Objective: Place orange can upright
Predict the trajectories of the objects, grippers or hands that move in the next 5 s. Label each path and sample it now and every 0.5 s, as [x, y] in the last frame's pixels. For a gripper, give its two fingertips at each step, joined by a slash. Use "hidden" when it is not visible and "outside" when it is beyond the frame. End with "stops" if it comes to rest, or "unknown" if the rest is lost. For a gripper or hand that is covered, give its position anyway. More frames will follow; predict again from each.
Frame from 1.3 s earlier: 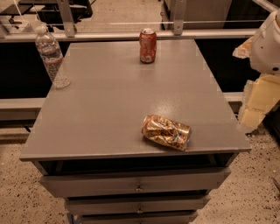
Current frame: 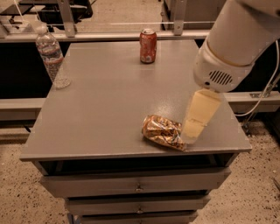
orange can: [166, 133] [166, 133] [166, 133] [166, 133] [168, 136] [166, 129] [161, 109] [152, 86] [142, 82] [133, 81] [128, 86]
robot gripper: [187, 140]/[199, 71] [171, 150]/[184, 83] [155, 159]/[168, 95] [142, 164]/[156, 106] [143, 150]/[152, 125] [142, 140]/[151, 118] [138, 116]/[145, 96] [133, 89]/[138, 71] [127, 81]/[133, 64] [121, 77]/[129, 61] [118, 80]/[126, 64]

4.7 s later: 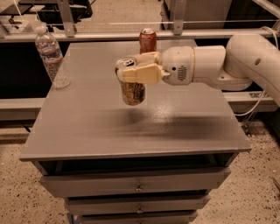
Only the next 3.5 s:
orange can: [130, 81] [128, 88] [127, 96] [125, 100] [124, 104] [123, 106] stops
robot gripper: [119, 75]/[128, 59] [118, 83]/[125, 67] [117, 91]/[125, 75] [118, 94]/[124, 76] [118, 97]/[123, 77] [121, 96]/[125, 72] [128, 86]/[129, 56] [134, 77]/[134, 40]

